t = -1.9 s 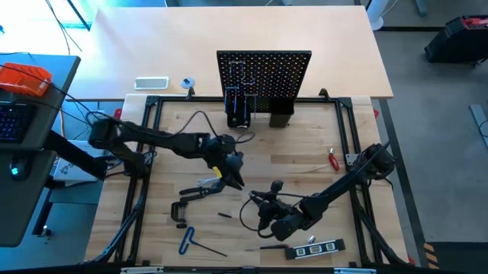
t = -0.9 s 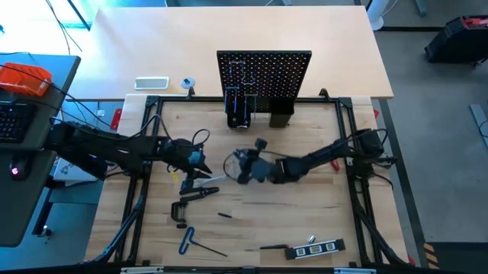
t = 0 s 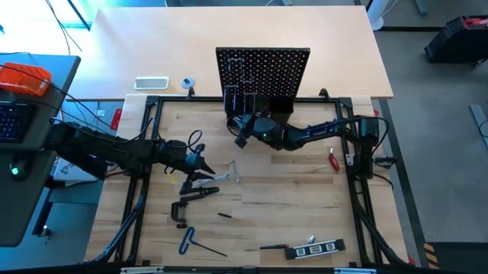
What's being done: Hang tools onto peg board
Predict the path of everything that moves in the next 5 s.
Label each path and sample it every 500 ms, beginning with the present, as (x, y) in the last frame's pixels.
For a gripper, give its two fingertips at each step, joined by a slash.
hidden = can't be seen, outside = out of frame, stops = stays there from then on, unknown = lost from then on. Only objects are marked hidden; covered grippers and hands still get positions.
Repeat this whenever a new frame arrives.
silver socket: (311, 240) (311, 240) (311, 240) (311, 240) hidden hidden hidden hidden (261, 239) (245, 244) (232, 249)
robot's left gripper: (215, 174)/(214, 178) (215, 174)/(214, 178) (216, 182)/(215, 186) (243, 199)/(241, 203) (270, 214)/(268, 218) (278, 214)/(273, 223) (279, 211)/(274, 219) (272, 216)/(267, 224) (269, 225)/(263, 232) (267, 211)/(262, 219) (246, 196)/(243, 204)
robot's right gripper: (236, 119)/(239, 115) (235, 123)/(238, 118) (237, 180)/(239, 174) (290, 221)/(291, 215) (316, 237)/(319, 231) (316, 243)/(318, 237) (303, 234)/(305, 228) (295, 243)/(296, 237) (291, 236)/(293, 230) (289, 233)/(291, 227) (287, 231)/(289, 225)

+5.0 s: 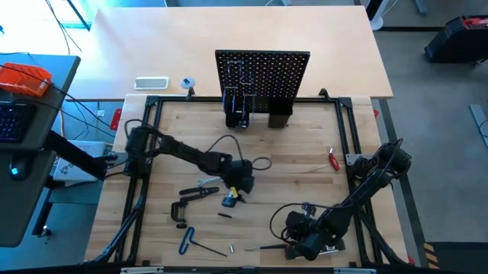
silver socket: (232, 249) (229, 249) (227, 250) (224, 250) (224, 250) (224, 250) (226, 250) (230, 250) (235, 242) (236, 225) (236, 189)
robot's left gripper: (246, 196)/(243, 204) (219, 217)/(215, 226) (220, 234)/(215, 243) (220, 242)/(216, 252) (225, 241)/(220, 251) (227, 245)/(221, 253) (226, 249)/(223, 252) (230, 250)/(228, 253) (234, 238)/(232, 241) (236, 227)/(235, 229) (236, 174)/(235, 176)
robot's right gripper: (287, 231)/(289, 225) (283, 228)/(284, 222) (278, 228)/(279, 222) (273, 227)/(275, 221) (271, 227)/(272, 221) (270, 226)/(272, 219) stops

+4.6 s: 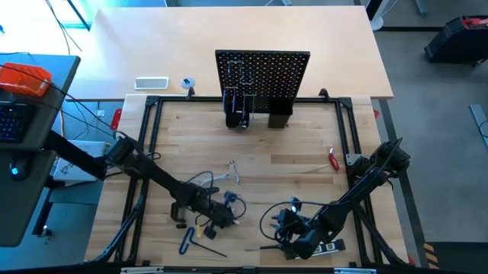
silver socket: (236, 221) (236, 181) (236, 141) (236, 117) hidden hidden hidden hidden hidden hidden hidden
robot's left gripper: (236, 219)/(235, 221) (236, 158)/(236, 161) (230, 115)/(230, 117) (235, 116)/(236, 119) (236, 115)/(238, 122) (227, 123)/(229, 131) (214, 159)/(214, 167) (217, 173)/(218, 181) (220, 179)/(220, 180) stops
robot's right gripper: (270, 224)/(271, 218) (270, 222)/(272, 216) (269, 217)/(271, 211) (266, 212)/(268, 206) (266, 212)/(268, 206) (266, 213)/(268, 207) (263, 209)/(265, 203) (260, 209)/(262, 203) stops

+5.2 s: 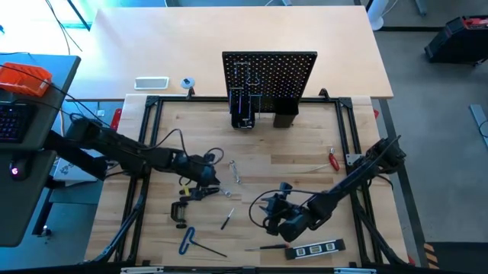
large silver wrench: (217, 187) (217, 186) (217, 185) (217, 185) (217, 185) (217, 186) (217, 186) (218, 185) (219, 184) (224, 174) (231, 144)
robot's left gripper: (220, 183)/(219, 184) (216, 179)/(215, 184) (213, 178)/(211, 183) (212, 180)/(210, 185) (215, 178)/(212, 185) (214, 179)/(210, 186) (217, 176)/(213, 183) (215, 180)/(213, 183) (215, 180)/(214, 181) (220, 174)/(219, 175) (228, 148)/(228, 149)
robot's right gripper: (259, 205)/(261, 199) (239, 209)/(240, 204) (228, 200)/(230, 194) (228, 196)/(228, 194) (228, 196)/(228, 195) (224, 199)/(224, 197) (224, 199)/(225, 198) (225, 198)/(225, 197) (225, 198)/(225, 196) (235, 194)/(235, 191) (257, 191)/(258, 187)

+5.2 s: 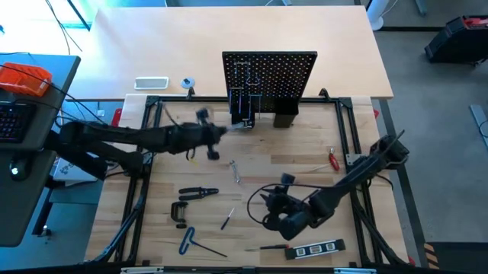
large silver wrench: (233, 127) (223, 90) (230, 83) (229, 82) (227, 81) (225, 79) (226, 79) (226, 81) (231, 84) stops
robot's left gripper: (227, 126)/(227, 127) (220, 90)/(221, 92) (224, 85)/(225, 86) (222, 85)/(223, 86) (220, 84)/(221, 85) (217, 79)/(218, 80) (222, 81)/(223, 83) (220, 80)/(224, 85) (219, 83)/(226, 93) (201, 108)/(206, 119) (198, 149)/(201, 161)
robot's right gripper: (260, 193)/(262, 189) (263, 194)/(264, 190) (263, 193)/(264, 190) (263, 194)/(264, 190) (263, 194)/(265, 190) (263, 194)/(265, 190) (263, 194)/(264, 190) (263, 195)/(264, 191) (263, 197)/(265, 193) (265, 204)/(267, 200) (254, 213)/(255, 209)

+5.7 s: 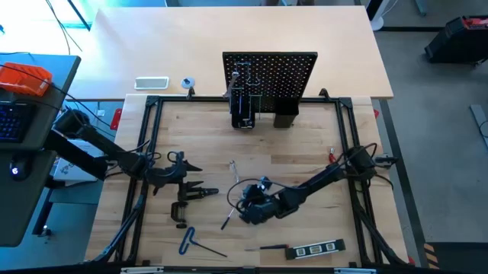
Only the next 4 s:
robot's right gripper: (239, 197)/(243, 191) (237, 183)/(241, 178) (237, 179)/(241, 174) (236, 186)/(240, 181) (238, 189)/(242, 184) (239, 191)/(243, 185) (235, 193)/(238, 187) (232, 185)/(234, 181) (236, 184)/(237, 182)

